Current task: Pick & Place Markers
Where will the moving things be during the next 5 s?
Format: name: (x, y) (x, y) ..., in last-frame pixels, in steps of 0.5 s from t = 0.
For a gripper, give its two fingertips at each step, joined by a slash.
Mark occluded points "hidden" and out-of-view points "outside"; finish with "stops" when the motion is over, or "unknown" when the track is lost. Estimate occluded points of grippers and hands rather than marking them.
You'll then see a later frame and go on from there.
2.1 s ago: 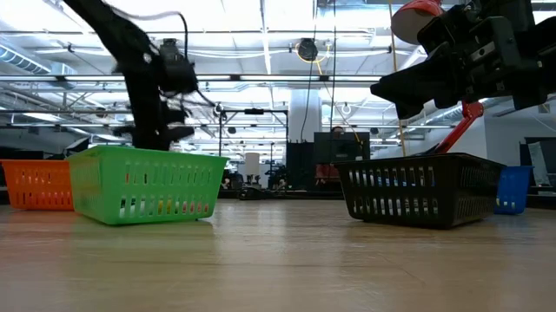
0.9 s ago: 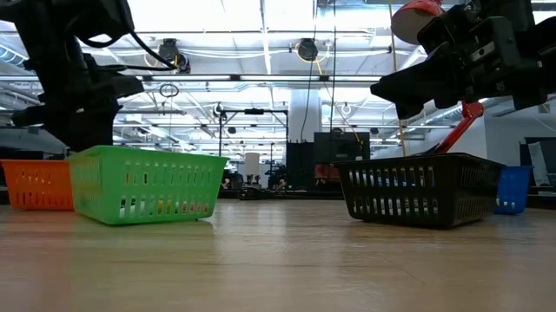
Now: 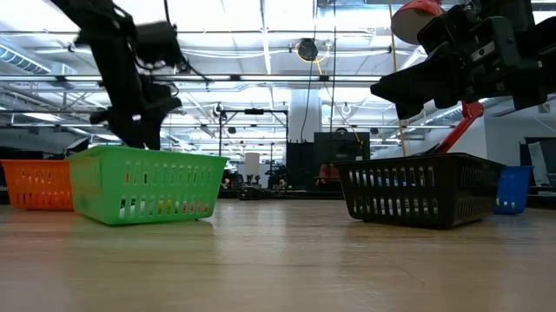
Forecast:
purple marker: hidden hidden hidden hidden hidden hidden hidden hidden (147, 122) (104, 133) hidden
robot's left gripper: (147, 154)/(159, 154) (142, 188)/(156, 191) (140, 201)/(150, 204) (144, 202)/(151, 204) (145, 202)/(151, 204) (146, 202)/(151, 204) (146, 202)/(152, 204) (145, 187)/(151, 189) (156, 130)/(162, 129) (100, 137)/(108, 135) (83, 151)/(92, 149)

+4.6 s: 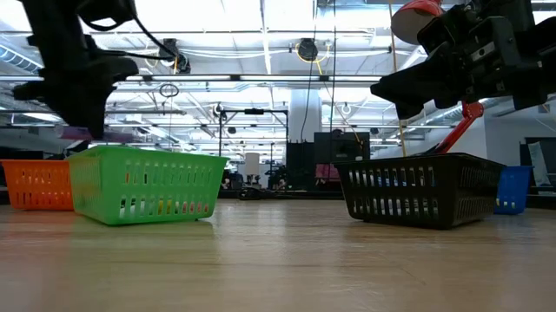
robot's left gripper: (93, 140)/(102, 138) (84, 151)/(93, 149) (86, 151)/(95, 149) (99, 146)/(120, 141) (159, 138)/(178, 131) (162, 187)/(180, 186) (151, 206)/(169, 208) stops

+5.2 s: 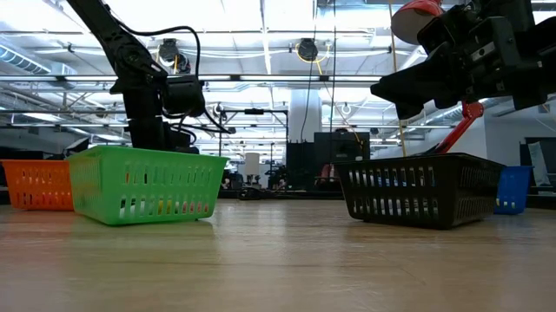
blue marker: hidden hidden hidden hidden (96, 133) (91, 143) (88, 152) hidden hidden hidden hidden
yellow-green marker: hidden hidden (208, 198) (226, 199) (255, 199) (288, 200) (308, 200) hidden hidden hidden hidden
robot's left gripper: (152, 206)/(170, 208) (152, 206)/(170, 208) (161, 206)/(166, 207) (155, 169)/(160, 169) (110, 134)/(115, 132) (82, 150)/(90, 150) (83, 153)/(92, 153) (116, 140)/(131, 138) (223, 46)/(210, 34) (221, 25)/(197, 11) (234, 66)/(223, 59)
robot's right gripper: (379, 86)/(373, 91) (379, 86)/(373, 91) (379, 86)/(373, 91) (379, 87)/(373, 92) (379, 86)/(373, 91) (379, 86)/(373, 91) (379, 86)/(373, 91) (379, 86)/(373, 91) (379, 83)/(373, 88) (362, 43)/(362, 50) (359, 104)/(369, 106)

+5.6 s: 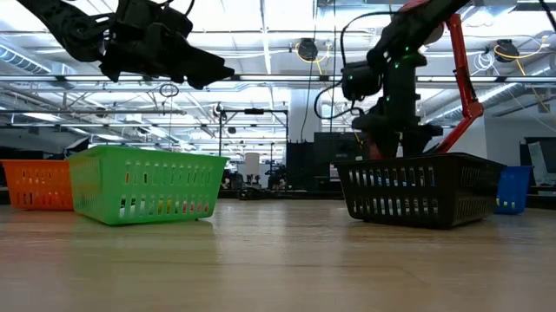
yellow-green marker: hidden hidden hidden (324, 187) (259, 123) (250, 101) (241, 78) (232, 61) (223, 61) (189, 85) (149, 116)
robot's left gripper: (234, 71)/(224, 62) (234, 71)/(224, 62) (234, 72)/(224, 62) (235, 67)/(225, 57) (236, 68)/(231, 57) (234, 78)/(233, 67) (252, 56)/(251, 46) (253, 57)/(252, 50) (246, 66)/(246, 64) (167, 121)/(169, 118) (113, 151)/(118, 147)
robot's right gripper: (395, 168)/(411, 168) (404, 194)/(419, 190) (380, 200)/(392, 200) (319, 184)/(320, 184) (253, 108)/(253, 110) (240, 70)/(240, 71) (233, 39)/(233, 40) (234, 34)/(234, 35) (233, 59)/(236, 64) (265, 85)/(270, 90) (295, 60)/(298, 66)

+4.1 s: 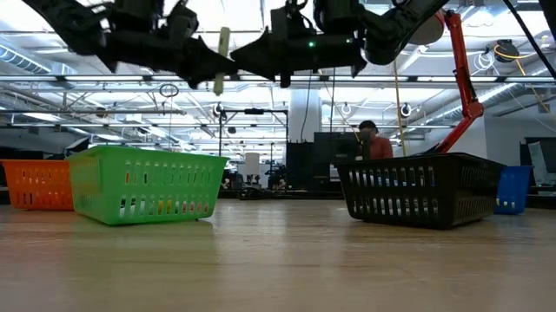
yellow-green marker: (222, 61) (181, 92) (141, 122) (101, 153) (99, 152) (98, 152) hidden hidden hidden hidden hidden
robot's left gripper: (239, 68)/(239, 66) (132, 141)/(135, 138) (117, 149)/(122, 145) (88, 158)/(105, 148) (98, 155)/(113, 138) (119, 135)/(96, 98) (113, 159)/(100, 133) (134, 132)/(139, 124) (174, 74)/(162, 50) (149, 32)/(129, 16) (144, 48)/(138, 37)
robot's right gripper: (236, 68)/(240, 74) (273, 80)/(278, 85) (299, 60)/(302, 67) (310, 64)/(313, 71) (310, 67)/(313, 73) (310, 67)/(313, 73) (310, 66)/(313, 73) (310, 66)/(313, 73) (310, 70)/(313, 76) (335, 46)/(336, 53) (374, 77)/(376, 80)

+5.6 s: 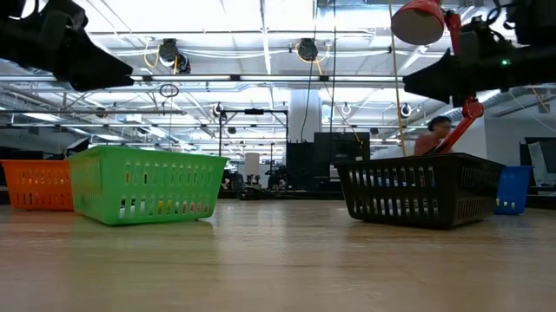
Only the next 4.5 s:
robot's left gripper: (136, 81)/(134, 71) (128, 91)/(128, 82) (129, 89)/(128, 80) (128, 89)/(128, 80) (129, 89)/(128, 80) (132, 83)/(128, 71) (143, 94)/(135, 81) (146, 96)/(135, 83) (147, 94)/(136, 80) (147, 92)/(136, 78)
robot's right gripper: (404, 79)/(405, 85) (417, 82)/(417, 89) (449, 45)/(434, 60) (448, 59)/(436, 71) (445, 92)/(435, 99) (444, 98)/(434, 104) (454, 96)/(440, 104) (448, 96)/(436, 103) (447, 92)/(436, 98) (447, 90)/(435, 97)

